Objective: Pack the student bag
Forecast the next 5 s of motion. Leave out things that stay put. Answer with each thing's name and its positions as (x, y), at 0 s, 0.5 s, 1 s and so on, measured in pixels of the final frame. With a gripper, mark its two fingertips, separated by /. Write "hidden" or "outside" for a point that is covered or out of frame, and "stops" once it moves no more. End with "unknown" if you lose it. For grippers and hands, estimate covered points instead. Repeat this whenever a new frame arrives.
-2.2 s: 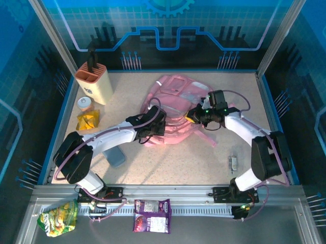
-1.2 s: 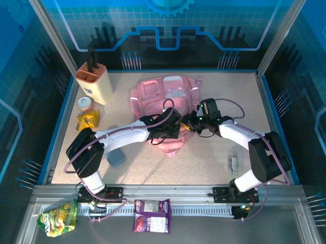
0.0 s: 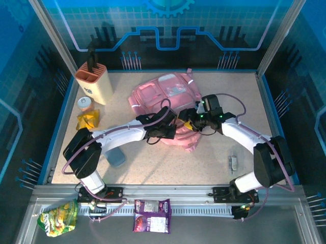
robot's left gripper: (171, 132)/(171, 132) (170, 133)/(170, 133) (149, 125)/(149, 125) (148, 119)/(148, 119) (158, 123)/(158, 123) (160, 125)/(160, 125) (149, 119)/(149, 119) (142, 121)/(150, 122) (152, 137)/(165, 137) (123, 143)/(141, 137) (105, 154)/(121, 143)
robot's right gripper: (178, 118)/(184, 124) (177, 123)/(178, 123) (180, 122)/(180, 123) (180, 121)/(180, 122) (182, 107)/(186, 110) (175, 120)/(177, 122) (176, 121)/(177, 121) (180, 121)/(189, 126) (216, 129)/(232, 138) (203, 138)/(220, 144) (194, 139)/(210, 144)

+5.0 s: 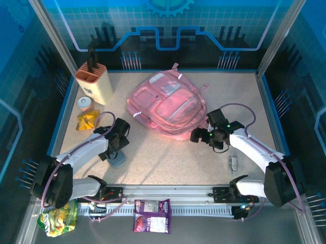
blue-grey pencil case: (110, 149) (113, 147) (122, 143) (149, 137) (176, 132) (185, 129) (203, 125) (216, 125) stops
robot's left gripper: (105, 154)/(121, 143) (107, 158)/(123, 149) (119, 149)/(132, 144) (149, 137)/(159, 139) (175, 134)/(184, 140) (177, 133)/(186, 140) (169, 119)/(186, 130) (179, 110)/(191, 122) (176, 108)/(186, 117) (177, 112)/(186, 119) (179, 113)/(180, 113)
robot's right gripper: (194, 139)/(210, 144) (191, 137)/(207, 142) (191, 135)/(206, 140) (188, 128)/(199, 135) (181, 119)/(189, 125) (185, 120)/(186, 121) (207, 114)/(208, 115) (226, 117)/(227, 119) (225, 120)/(226, 122) stops

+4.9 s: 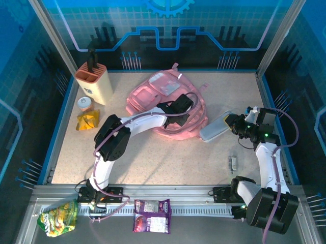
pink backpack: (168, 105) (171, 110) (172, 113) (172, 115) stops
blue-grey pencil case: (217, 127) (212, 128) (189, 120) (176, 116) (175, 116) (171, 117) (169, 116) hidden hidden hidden hidden
robot's left gripper: (180, 114)/(180, 115) (173, 104)/(173, 104) (170, 106)/(171, 106) (171, 106)/(171, 106) (169, 105)/(170, 105) (169, 105)/(170, 105) (169, 105)/(170, 105) (172, 111)/(175, 111) (143, 125)/(153, 121) (140, 129)/(145, 124) (146, 129)/(149, 125)
robot's right gripper: (224, 119)/(226, 121) (219, 119)/(221, 121) (194, 107)/(196, 109) (179, 105)/(185, 109) (185, 114)/(195, 116) (175, 122)/(181, 123) (173, 118)/(180, 119) (194, 116)/(205, 118) (187, 132)/(199, 133) (179, 137)/(191, 138) (178, 135)/(191, 136)

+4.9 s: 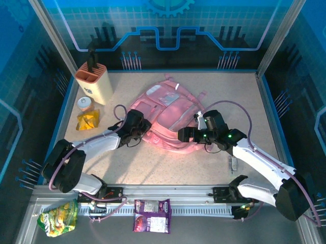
pink backpack: (170, 116) (172, 115) (167, 113) (161, 112) (160, 113) (161, 113) (161, 113) (161, 113) (163, 111) (165, 110) (167, 108)
robot's left gripper: (145, 129)/(149, 125) (151, 123)/(151, 123) (156, 126)/(156, 125) (159, 131)/(159, 131) (165, 130)/(165, 130) (163, 129)/(164, 129) (156, 137)/(157, 136) (151, 137)/(151, 137) (151, 137)/(151, 137) (148, 138)/(148, 136) (139, 128)/(141, 125)
robot's right gripper: (178, 135)/(191, 136) (179, 134)/(192, 135) (180, 115)/(194, 119) (178, 105)/(193, 107) (172, 131)/(185, 129) (171, 133)/(178, 132) (165, 133)/(173, 131) (168, 131)/(173, 130) (166, 134)/(170, 133) (173, 132)/(174, 132) (187, 130)/(188, 130)

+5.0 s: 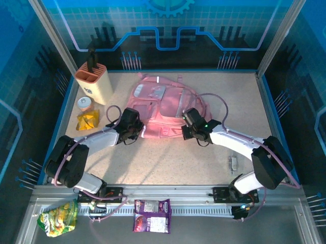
pink backpack: (167, 108) (171, 110) (172, 111) (172, 111) (172, 111) (171, 111) (169, 113) (173, 115) (180, 116) stops
robot's left gripper: (139, 128)/(141, 126) (139, 120)/(143, 114) (155, 137)/(161, 130) (161, 137)/(166, 130) (163, 134)/(168, 127) (166, 129)/(167, 128) (153, 125)/(153, 124) (149, 117)/(151, 115) (151, 127)/(158, 120) (166, 136)/(170, 129) (161, 128)/(161, 127)
robot's right gripper: (188, 130)/(188, 129) (173, 140)/(173, 139) (173, 140)/(173, 140) (174, 141)/(174, 141) (173, 141)/(174, 141) (175, 140)/(176, 140) (191, 132)/(191, 132) (183, 137)/(184, 137) (178, 140)/(179, 140) stops

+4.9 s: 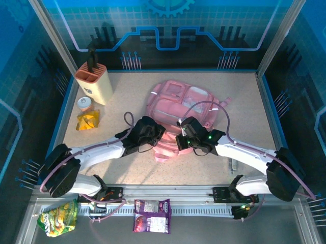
pink backpack: (179, 116) (173, 118) (173, 118) (173, 118) (173, 117) (168, 117) (168, 117) (168, 117) (167, 117) (165, 119) (164, 120)
robot's left gripper: (164, 130)/(164, 129) (147, 124)/(147, 124) (145, 131)/(151, 123) (158, 136)/(162, 130) (160, 130)/(160, 129) (150, 126)/(151, 126) (141, 131)/(147, 126) (142, 132)/(156, 126) (144, 130)/(163, 126) (150, 136)/(169, 131) (150, 136)/(168, 129)
robot's right gripper: (179, 139)/(179, 139) (189, 135)/(189, 135) (186, 137)/(187, 137) (186, 137)/(187, 137) (189, 135)/(190, 135) (193, 127)/(194, 127) (188, 125)/(196, 125) (176, 119)/(184, 119) (175, 121)/(177, 121) (174, 119)/(174, 119) (169, 120)/(169, 121)

